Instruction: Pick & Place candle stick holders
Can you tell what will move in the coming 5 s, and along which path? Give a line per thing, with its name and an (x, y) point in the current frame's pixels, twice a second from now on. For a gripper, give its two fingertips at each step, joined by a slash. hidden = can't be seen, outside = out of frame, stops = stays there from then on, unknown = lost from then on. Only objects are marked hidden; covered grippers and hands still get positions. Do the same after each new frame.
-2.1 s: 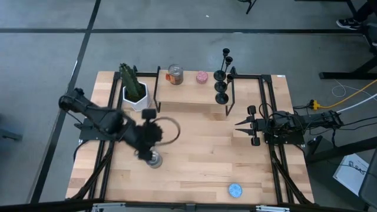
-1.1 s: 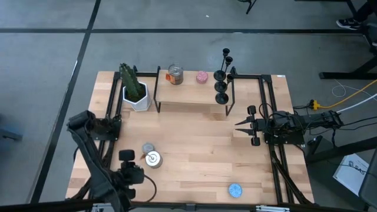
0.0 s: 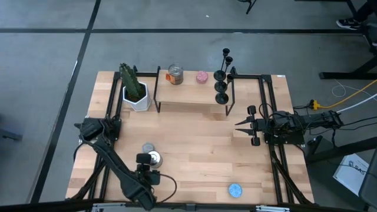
glass jar with shiny metal lid: (154, 160) (157, 158) (167, 153) stops
robot's left gripper: (146, 169)/(146, 171) (151, 164)/(151, 164) (173, 164)/(173, 164) (166, 159)/(165, 163) (156, 151)/(157, 159) (148, 147)/(149, 156) (148, 145)/(151, 154) (147, 141)/(151, 148) (147, 149)/(147, 158) (148, 147)/(149, 156) (148, 145)/(149, 157)

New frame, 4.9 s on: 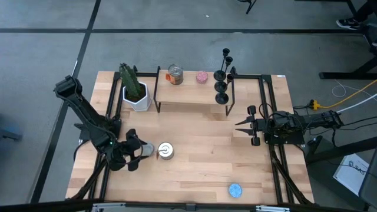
gray candle tin: (148, 149) (148, 149) (148, 149) (148, 150) (148, 152) (148, 153) (150, 154) (160, 148) (171, 141) (181, 132) (189, 121)
robot's left gripper: (148, 145)/(149, 157) (148, 144)/(148, 157) (148, 143)/(150, 156) (148, 146)/(151, 158) (148, 148)/(151, 158) (149, 150)/(151, 160) (151, 150)/(153, 161) (160, 143)/(163, 155) (174, 135)/(176, 147) (182, 127)/(183, 140) (186, 113)/(188, 126)

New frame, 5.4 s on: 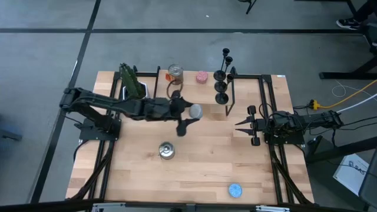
gray candle tin: (196, 111) (205, 100) (208, 91) (208, 89) (208, 89) (209, 90) (208, 89) stops
robot's left gripper: (197, 106)/(199, 118) (210, 96)/(215, 107) (206, 86)/(212, 95) (205, 87)/(211, 95) (205, 82)/(214, 92) (207, 86)/(213, 96) (206, 98)/(207, 99) (206, 91)/(206, 91) (211, 106)/(211, 106) (213, 149)/(213, 149) (215, 172)/(213, 178)

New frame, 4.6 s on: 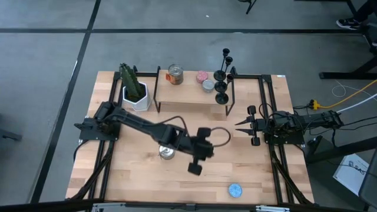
robot's left gripper: (214, 155)/(213, 155) (216, 174)/(213, 182) (224, 182)/(219, 197) (226, 180)/(221, 198) (219, 161)/(216, 176) (209, 141)/(208, 152) (198, 114)/(200, 123) (198, 109)/(200, 119) (198, 109)/(200, 119) (197, 109)/(200, 119) (197, 106)/(200, 115)

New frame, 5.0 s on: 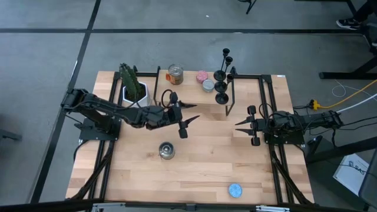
blue candle tin: (235, 190) (235, 190) (235, 190) (235, 190) (235, 190) (235, 190) (235, 190) (235, 190) (235, 190) (232, 189) (216, 184)
robot's left gripper: (197, 106)/(200, 115) (197, 105)/(200, 114) (197, 105)/(200, 114) (197, 108)/(200, 117) (197, 108)/(199, 118) (197, 108)/(200, 118) (197, 109)/(199, 118) (196, 112)/(198, 121) (196, 115)/(198, 125) (196, 120)/(198, 129) (195, 128)/(196, 137)
robot's right gripper: (235, 129)/(235, 125) (235, 129)/(235, 125) (235, 129)/(235, 125) (236, 131)/(235, 127) (239, 137)/(237, 134) (249, 155)/(247, 153) (256, 178)/(254, 176) (260, 189)/(258, 187) (252, 195)/(250, 193) (241, 198)/(239, 196) (223, 183)/(221, 181)

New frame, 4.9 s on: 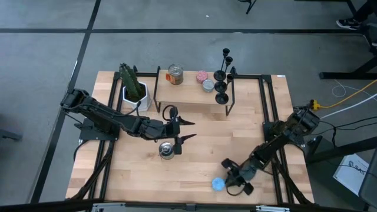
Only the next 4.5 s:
blue candle tin: (218, 184) (209, 182) (207, 182) (207, 182) (203, 179) (198, 175) (193, 171) stops
robot's left gripper: (195, 125)/(197, 134) (192, 146)/(191, 156) (189, 154)/(187, 164) (189, 154)/(187, 164) (188, 153)/(187, 164) (186, 155)/(184, 165) (187, 156)/(186, 166) (194, 159)/(192, 168) stops
robot's right gripper: (227, 186)/(225, 184) (208, 173)/(206, 171) (221, 192)/(219, 190) (216, 198)/(214, 196) (206, 184)/(204, 182) (203, 175)/(201, 173) (226, 158)/(224, 156) (235, 146)/(234, 144) (235, 142)/(235, 139) (235, 136)/(234, 134)

